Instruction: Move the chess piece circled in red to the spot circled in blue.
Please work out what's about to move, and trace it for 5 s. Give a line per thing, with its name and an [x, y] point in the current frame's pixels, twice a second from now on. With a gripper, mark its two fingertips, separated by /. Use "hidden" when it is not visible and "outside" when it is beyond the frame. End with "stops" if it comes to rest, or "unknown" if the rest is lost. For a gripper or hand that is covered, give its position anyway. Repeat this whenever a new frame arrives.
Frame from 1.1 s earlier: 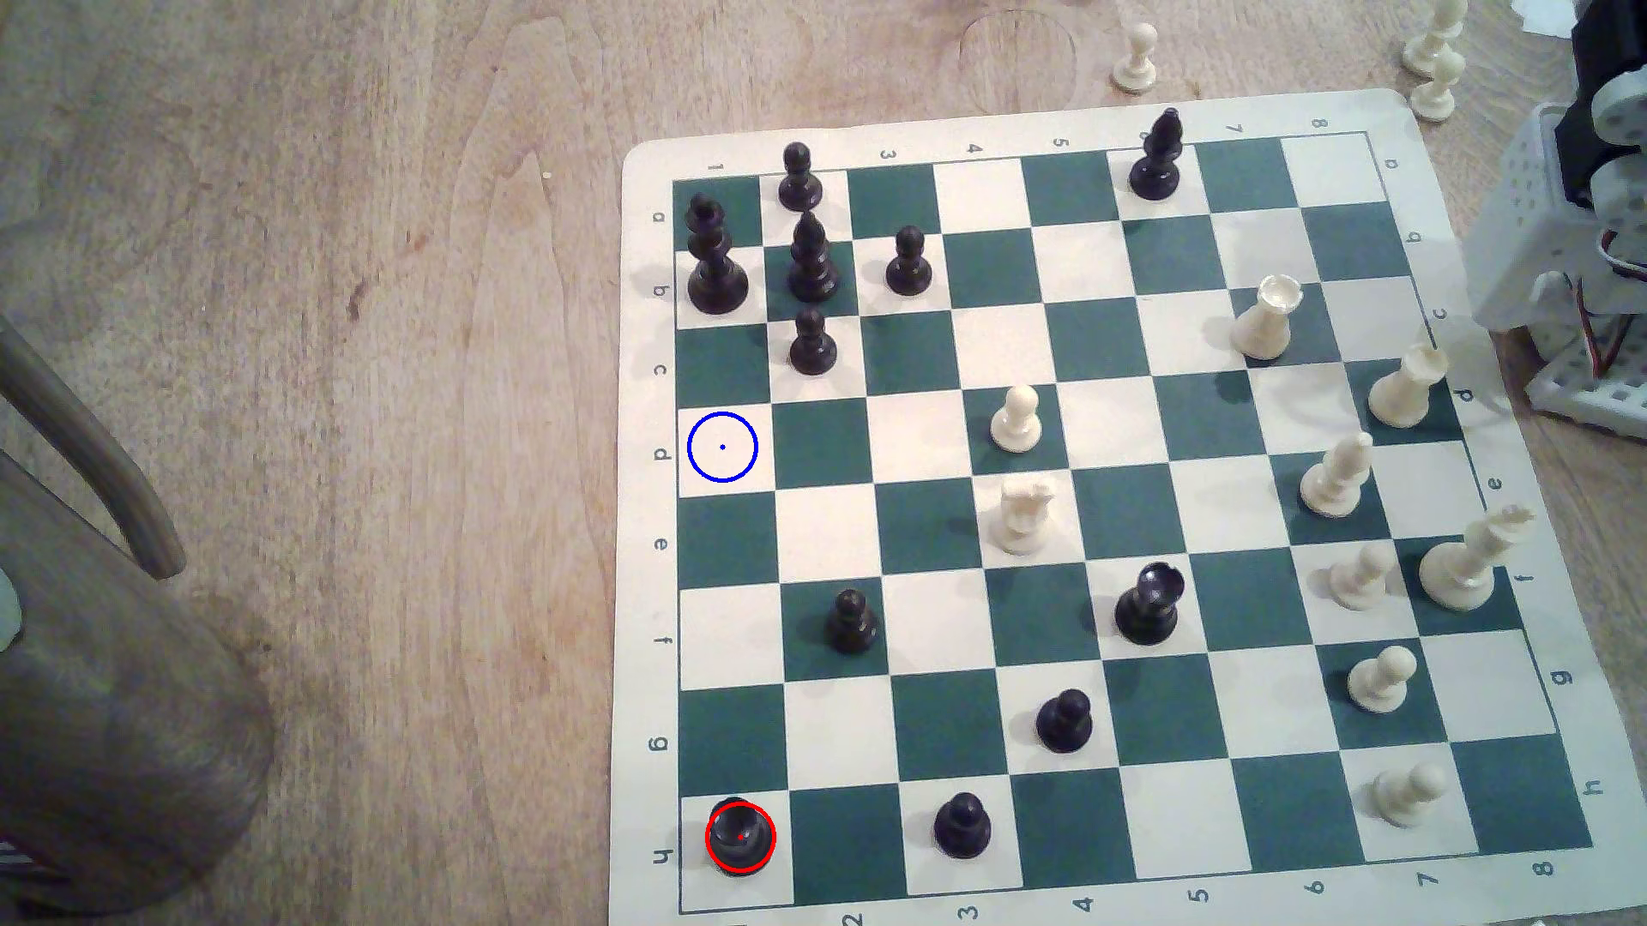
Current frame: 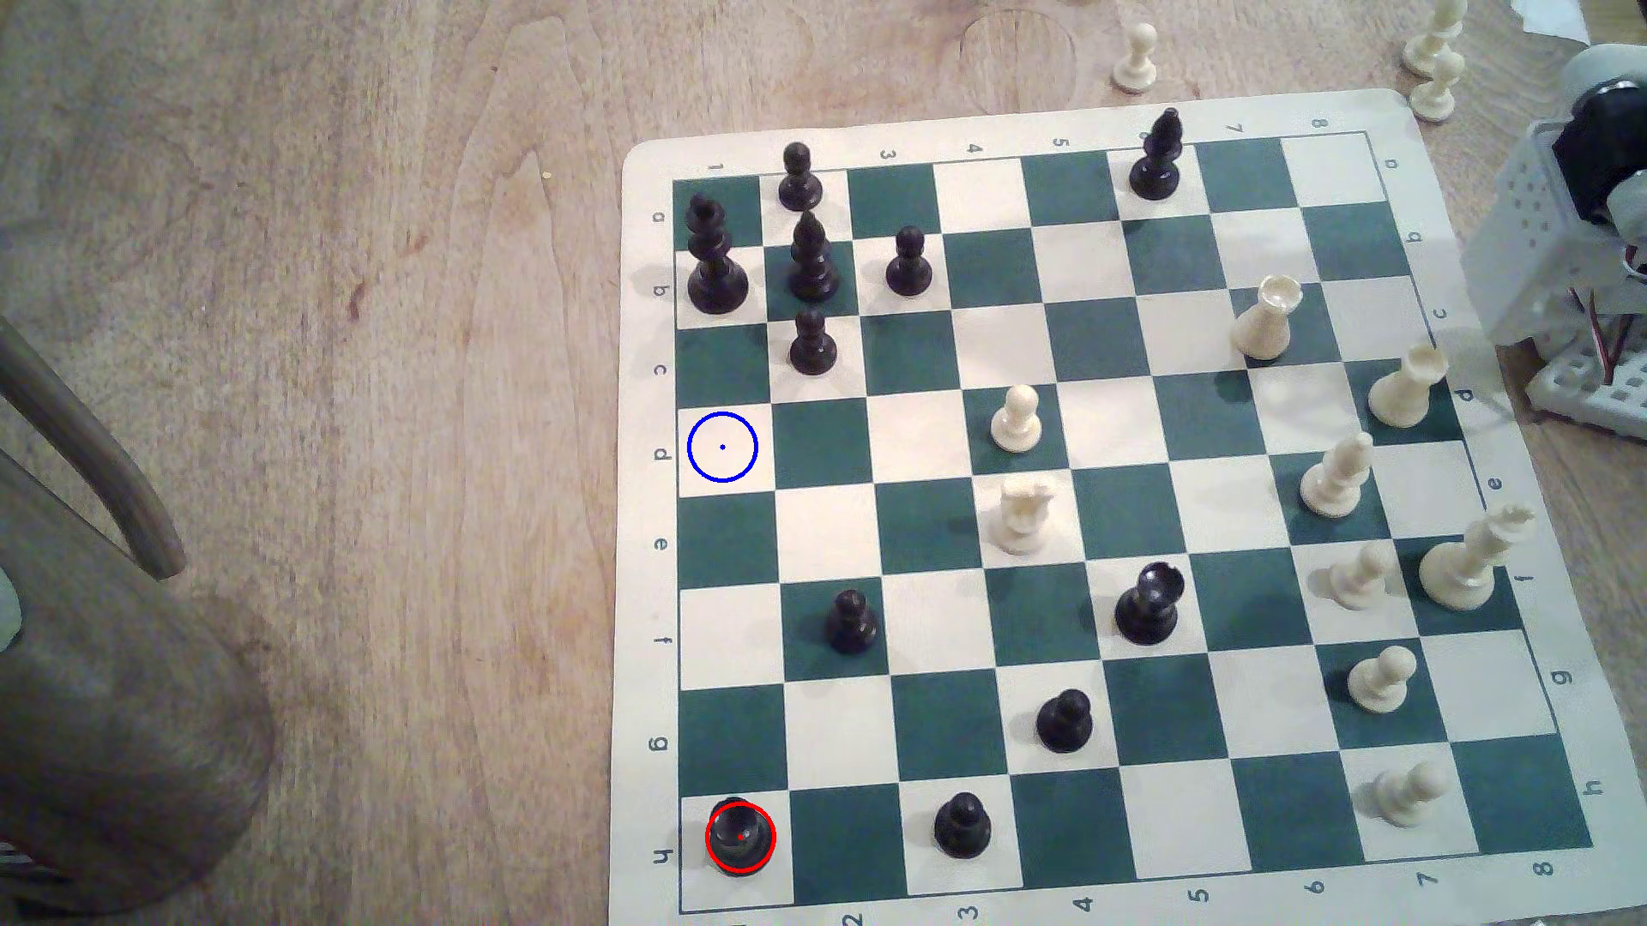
gripper: outside outside [1102, 262]/[1101, 260] [1007, 485]/[1002, 478] [861, 663]/[852, 647] [787, 760]/[761, 707] [766, 795]/[735, 726] [742, 808]/[706, 722] [744, 800]/[714, 721] [741, 833]/[709, 752] [739, 834]/[708, 754]

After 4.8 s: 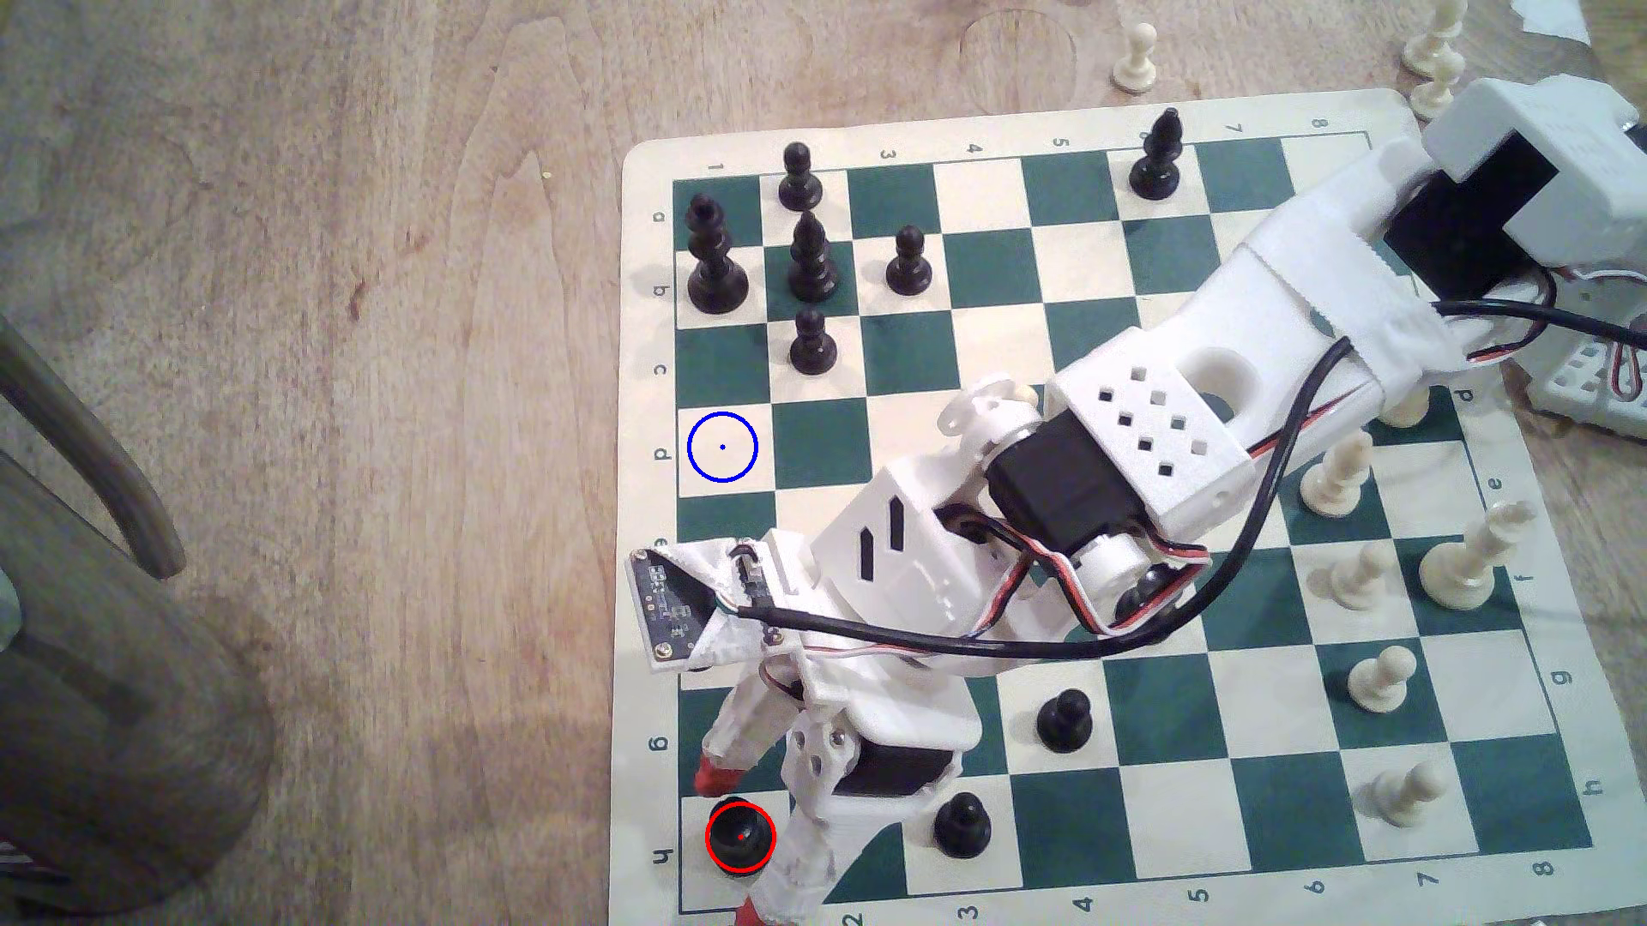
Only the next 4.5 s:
black rook: [739, 833] [739, 833] [716, 689] [693, 545] [677, 428] [694, 418] [710, 408] [721, 419] [725, 436] [728, 442]
gripper: [737, 833]/[706, 753] [749, 835]/[724, 774] [777, 827]/[770, 809] [716, 717]/[710, 699] [689, 423]/[690, 407] [704, 393]/[705, 377] [716, 425]/[717, 410] [726, 437]/[726, 422] [733, 461]/[733, 446] [734, 466]/[734, 418]

